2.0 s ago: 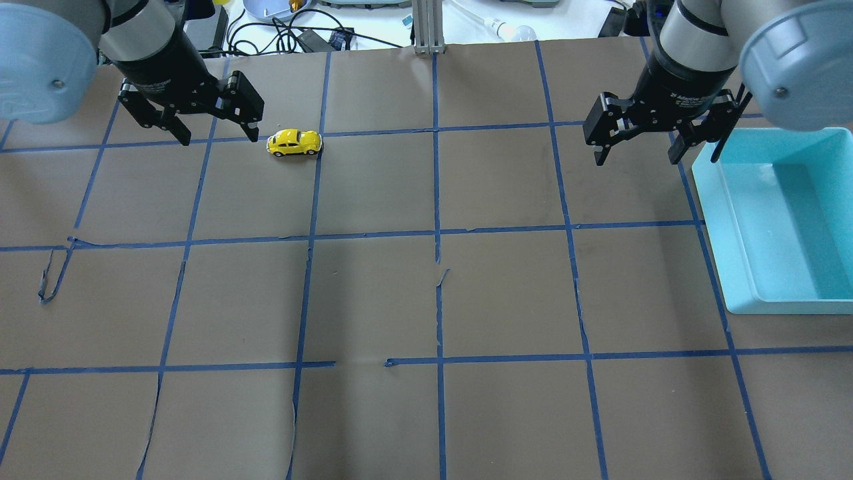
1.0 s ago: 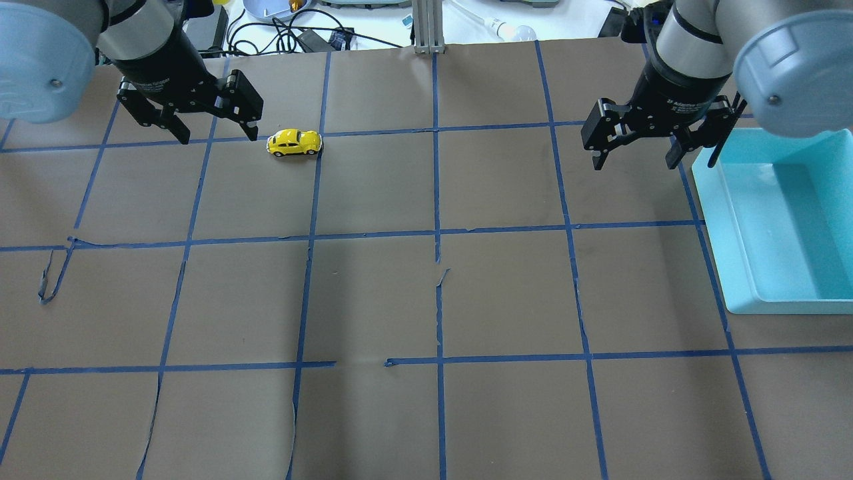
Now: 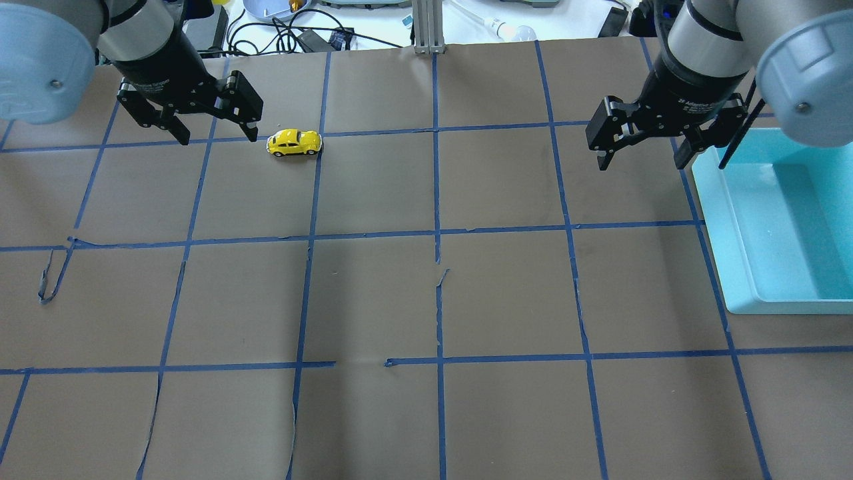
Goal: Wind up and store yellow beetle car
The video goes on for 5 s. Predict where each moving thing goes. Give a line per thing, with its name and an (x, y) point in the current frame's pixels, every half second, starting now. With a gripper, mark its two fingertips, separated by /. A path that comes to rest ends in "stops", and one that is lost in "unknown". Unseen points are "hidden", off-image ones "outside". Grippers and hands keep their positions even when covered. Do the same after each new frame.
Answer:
robot's left gripper: (191, 141)/(253, 137) (191, 141)/(253, 137) (191, 141)/(253, 137) (192, 141)/(254, 138) (205, 126)/(260, 132) (249, 115)/(280, 143) (277, 106)/(282, 143) (296, 120)/(288, 154) (296, 121)/(289, 154) (296, 126)/(292, 154) (297, 133)/(295, 151)
robot's right gripper: (604, 165)/(675, 164) (609, 167)/(681, 166) (611, 168)/(682, 168) (612, 168)/(683, 168) (612, 170)/(684, 169) (612, 180)/(685, 179) stops

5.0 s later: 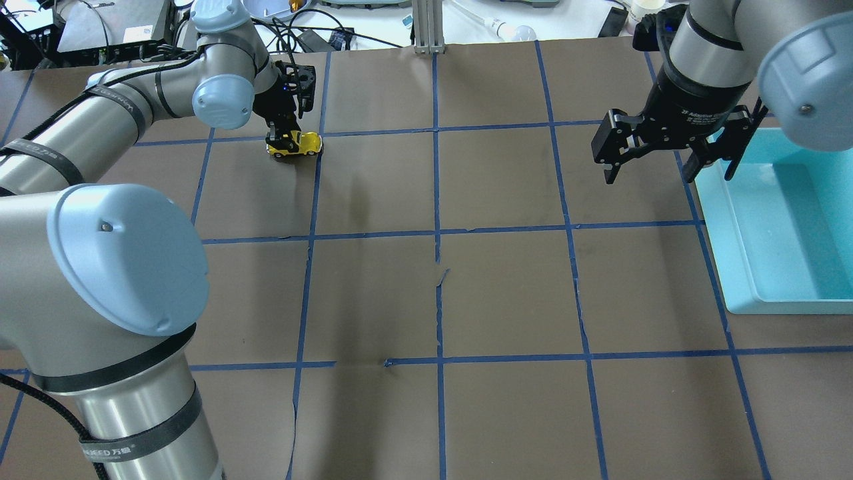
yellow beetle toy car: (295, 144) (295, 144) (292, 144) (285, 144) (280, 144) (270, 145) (259, 145) (248, 145) (241, 146) (234, 147) (309, 141)
robot's left gripper: (297, 133)/(294, 151) (297, 134)/(295, 150) (295, 135)/(293, 151) (289, 137)/(287, 152) (283, 136)/(280, 152) (275, 136)/(272, 152) (264, 137)/(261, 153) (252, 137)/(249, 153) (241, 138)/(238, 154) (237, 139)/(234, 155) (233, 127)/(227, 161)

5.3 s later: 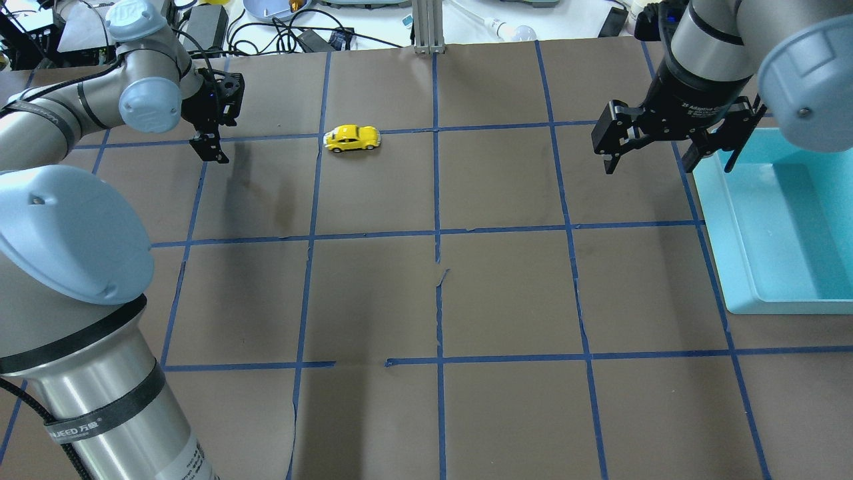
yellow beetle toy car: (352, 137) (499, 124) (627, 113) hidden hidden hidden (694, 107) stops
robot's left gripper: (232, 127)/(226, 161) (229, 117)/(226, 152) (222, 101)/(242, 132) (204, 90)/(249, 104) (202, 113)/(258, 119) (234, 145)/(295, 151) stops
robot's right gripper: (611, 168)/(683, 167) (611, 168)/(682, 167) (611, 169)/(682, 167) (611, 166)/(682, 165) (613, 141)/(682, 140) (652, 142)/(713, 131) (682, 122)/(733, 100) (694, 103)/(734, 69) (699, 91)/(731, 54) (721, 94)/(744, 55) (716, 108)/(733, 69)

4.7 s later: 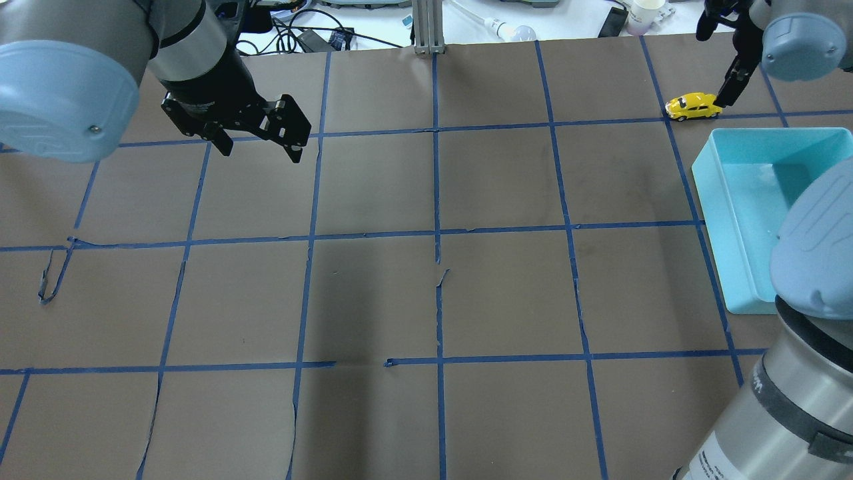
yellow beetle toy car: (694, 107) (694, 107) (694, 107) (694, 107) (694, 106) (694, 104) (694, 102) (699, 79) (710, 60) (737, 88) (770, 142)
robot's right gripper: (722, 100)/(741, 61) (714, 109)/(729, 71) (710, 111)/(723, 73) (705, 114)/(717, 77) (699, 119)/(710, 83) (697, 120)/(706, 92) (701, 113)/(707, 94) (705, 92)/(711, 73) (723, 62)/(728, 41) (756, 95)/(755, 75) (794, 154)/(791, 134)

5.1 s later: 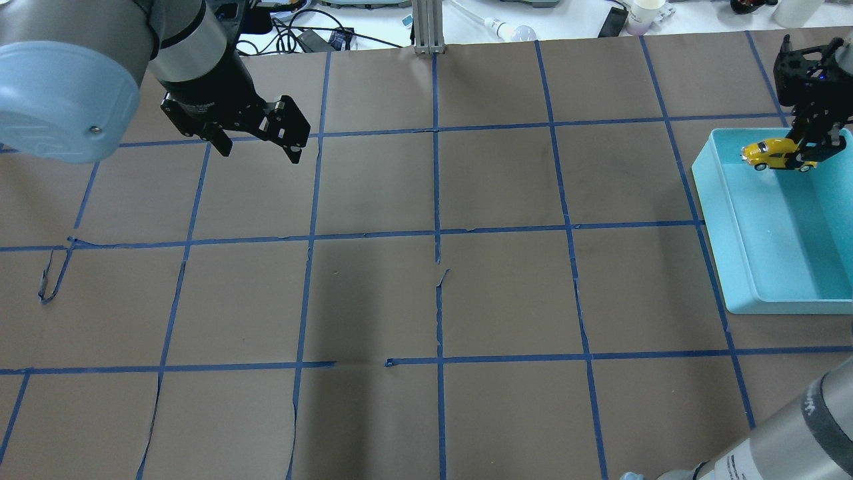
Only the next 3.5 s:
yellow beetle toy car: (777, 155) (774, 194) (770, 219) (767, 224) stops
robot's right gripper: (796, 164)/(792, 144) (790, 206)/(786, 187) (784, 227)/(781, 208) (799, 221)/(793, 182) (822, 176)/(832, 129) (755, 156)/(807, 130) (653, 151)/(718, 146) (622, 149)/(693, 143)

